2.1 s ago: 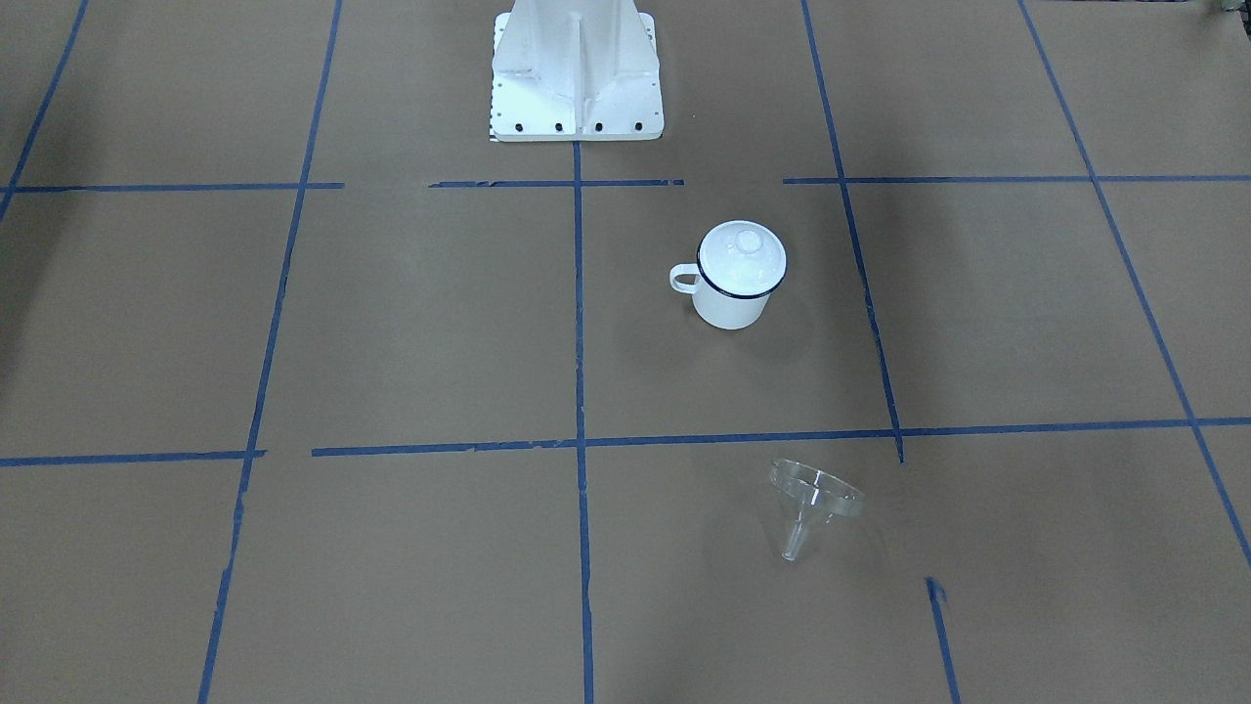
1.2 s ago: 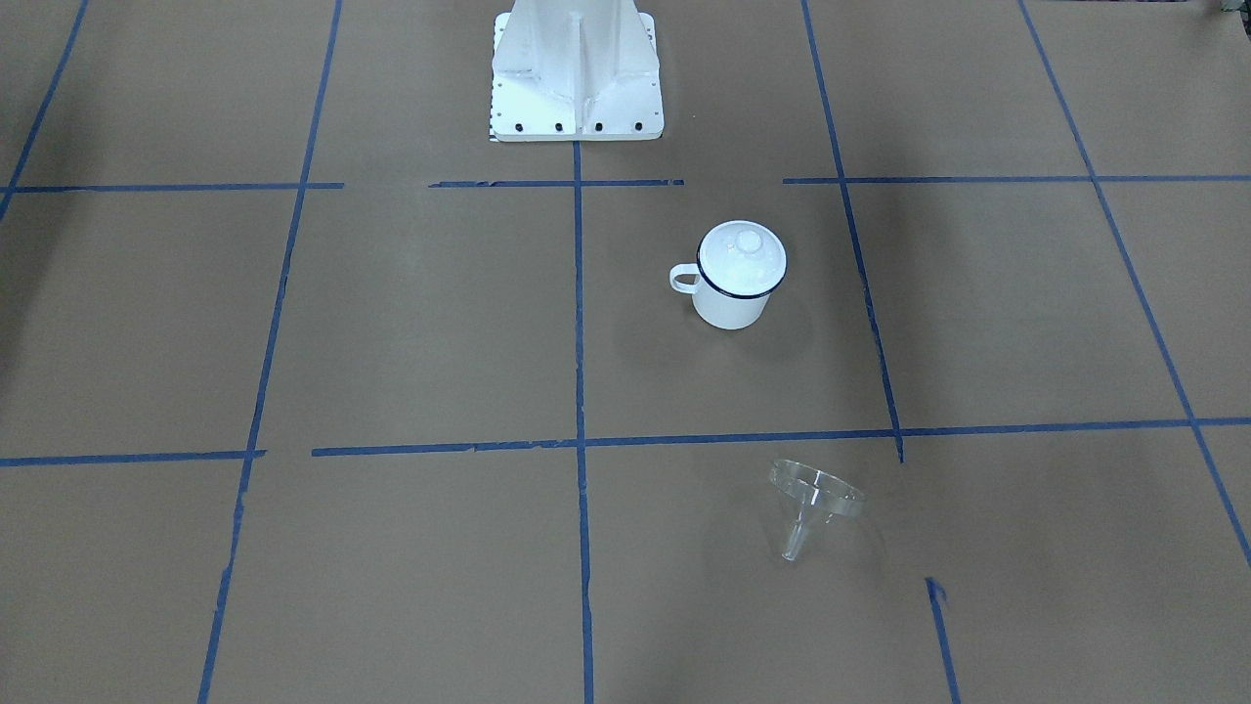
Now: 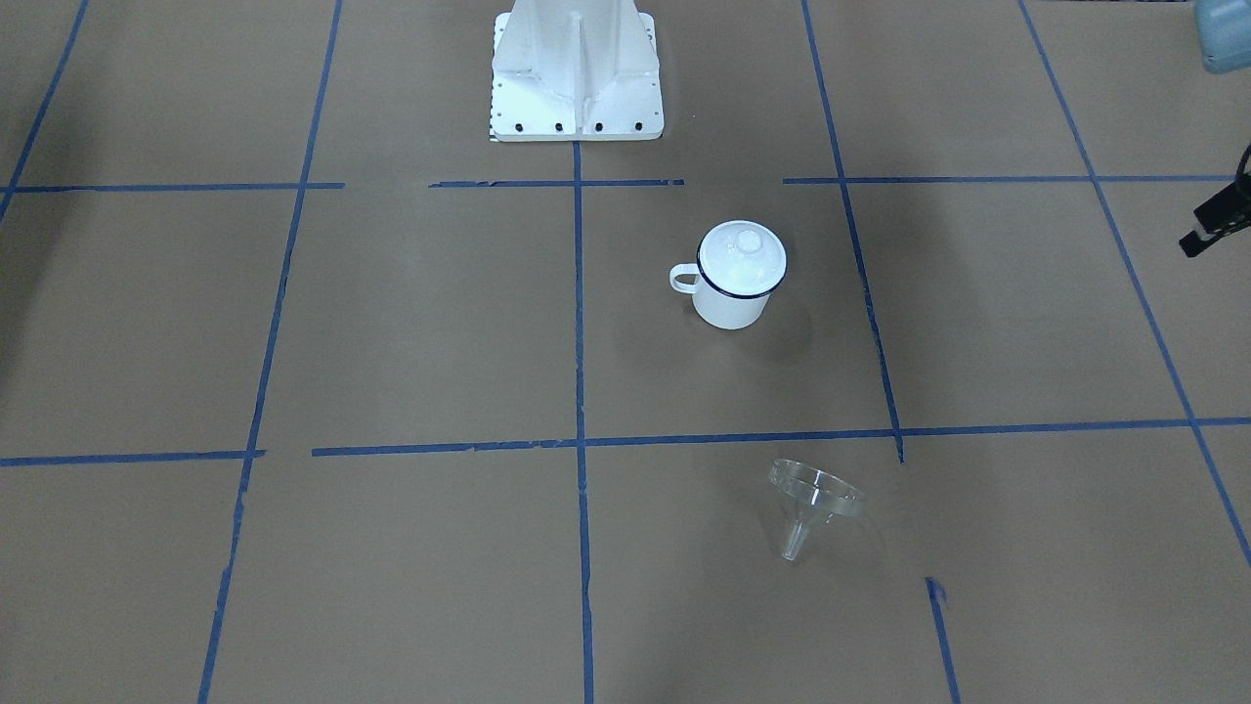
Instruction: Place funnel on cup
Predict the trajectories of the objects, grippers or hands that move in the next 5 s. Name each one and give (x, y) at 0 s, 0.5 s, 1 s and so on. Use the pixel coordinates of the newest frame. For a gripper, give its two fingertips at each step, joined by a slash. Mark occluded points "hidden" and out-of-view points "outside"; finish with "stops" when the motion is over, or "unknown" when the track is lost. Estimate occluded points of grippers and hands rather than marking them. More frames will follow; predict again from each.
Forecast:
robot's left gripper: (1154, 243)/(1090, 255) (955, 237)/(896, 259) (831, 220)/(775, 247) (794, 222)/(739, 253) (781, 226)/(730, 254) (774, 230)/(730, 254) (760, 237)/(737, 249) (754, 236)/(733, 248) (751, 237)/(730, 249) (741, 238)/(720, 249) (762, 226)/(740, 237)

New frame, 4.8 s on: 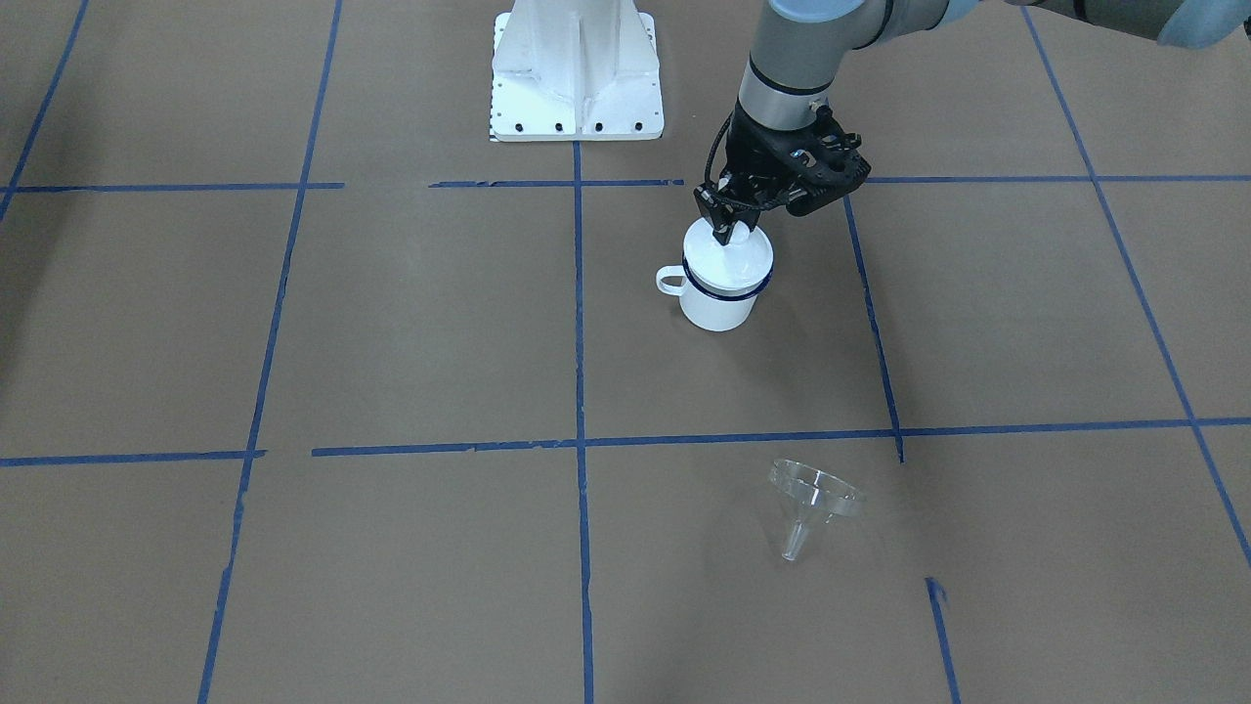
white round lid: (727, 252) (775, 240) (819, 229) (814, 233) (809, 238) stops
robot's left gripper: (743, 231)/(721, 242) (802, 213)/(779, 223) (852, 206)/(831, 216) (827, 224)/(809, 234) (820, 225)/(802, 234) (824, 222)/(800, 235) (858, 220)/(811, 247) (875, 282)/(833, 314) (832, 377)/(816, 409) (813, 434)/(810, 464) (822, 466)/(823, 491)

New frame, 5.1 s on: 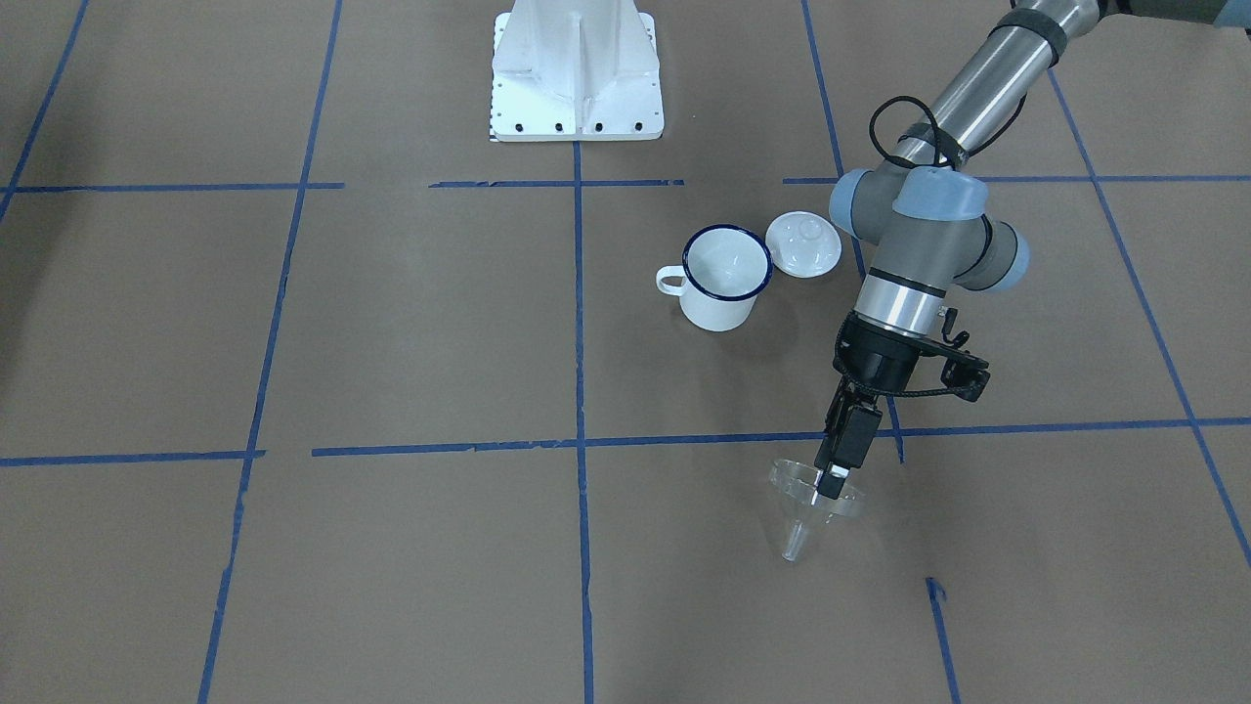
clear funnel: (811, 501) (813, 502) (814, 504) (802, 453) (777, 356) (754, 265) (741, 254) (731, 245) stops
robot's left gripper: (823, 468)/(826, 493) (827, 487)/(829, 509) (824, 505)/(825, 516) (804, 500)/(804, 502) (758, 399)/(757, 401) (742, 294)/(740, 296) (735, 271)/(734, 273) (714, 268)/(713, 270) (707, 270)/(705, 272) (704, 280)/(702, 282) (707, 283)/(705, 285)

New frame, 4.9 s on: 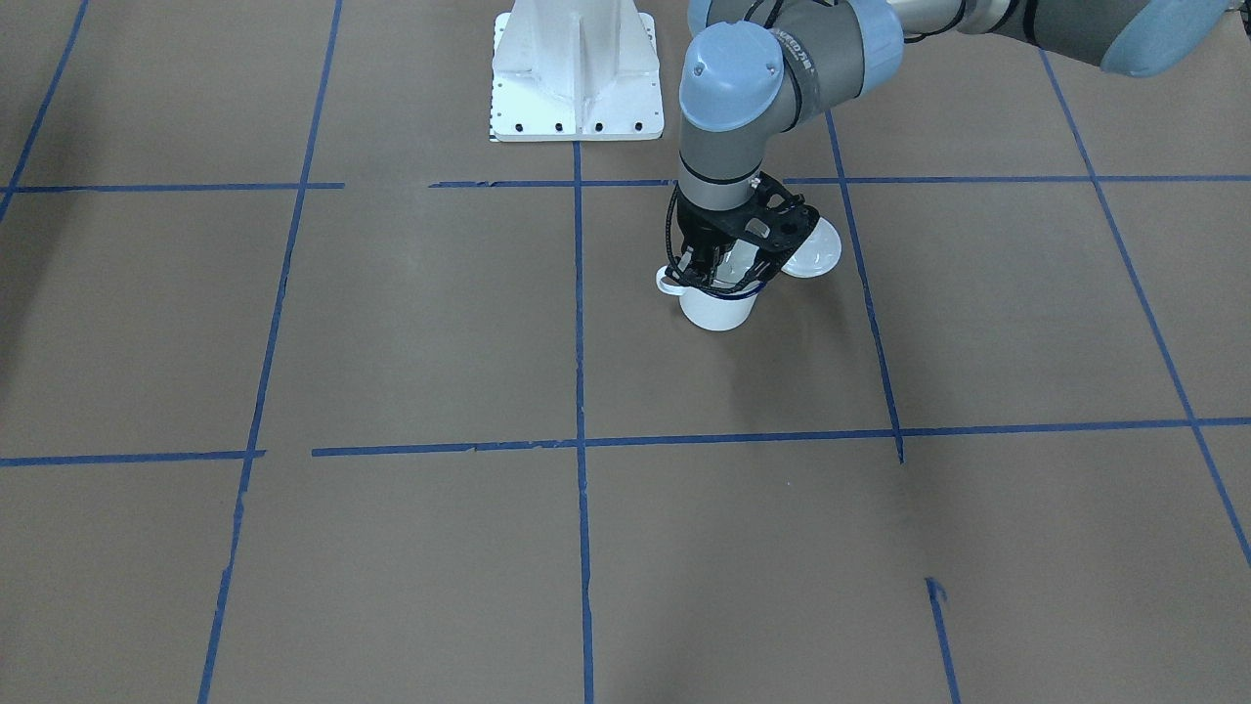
robot's left gripper: (707, 282)/(705, 284) (715, 274)/(698, 293) (743, 255)/(693, 296) (907, 284)/(834, 307) (1234, 278)/(1142, 288) outside outside outside outside outside outside

